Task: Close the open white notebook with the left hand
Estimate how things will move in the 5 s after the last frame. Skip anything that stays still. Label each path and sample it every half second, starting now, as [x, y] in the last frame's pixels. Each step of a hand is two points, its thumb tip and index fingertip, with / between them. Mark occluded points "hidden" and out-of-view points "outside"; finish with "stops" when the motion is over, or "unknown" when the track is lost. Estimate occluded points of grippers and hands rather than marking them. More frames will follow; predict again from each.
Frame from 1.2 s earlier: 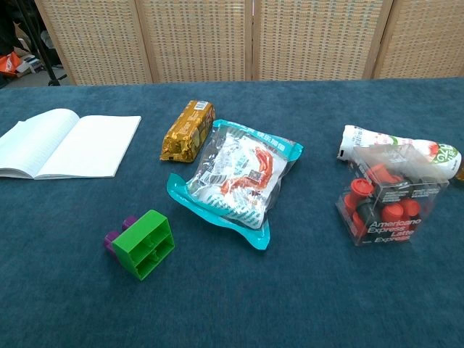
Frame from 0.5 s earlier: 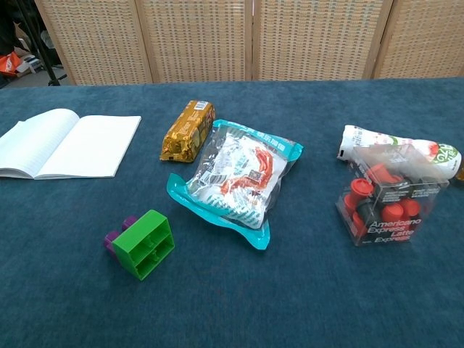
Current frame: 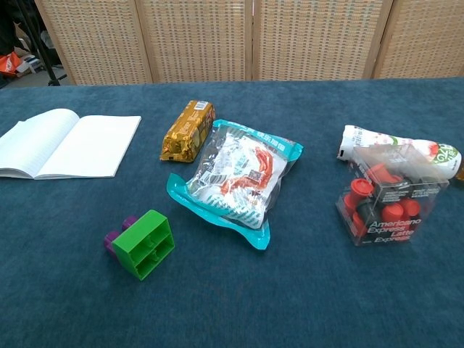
white notebook with yellow stripe: [61, 145] [61, 145] [61, 145] [61, 145] [61, 145] [61, 145] [61, 145] [61, 145] [61, 145] [65, 138] [68, 123]
left hand: outside outside outside [0, 169]/[11, 107] [0, 175]/[19, 113] [0, 179]/[27, 116] [0, 179]/[31, 116] [1, 181]/[34, 120] [0, 179]/[33, 118] [6, 164]/[36, 110] [17, 138]/[42, 79]

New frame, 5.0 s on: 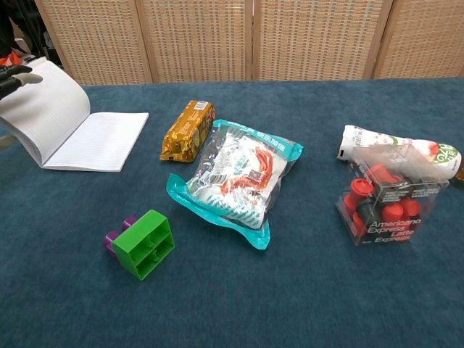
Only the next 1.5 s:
white notebook with yellow stripe: [68, 123] [98, 137] stops
left hand: [17, 138]/[42, 79] [20, 111]/[31, 34] [9, 133]/[21, 54] outside

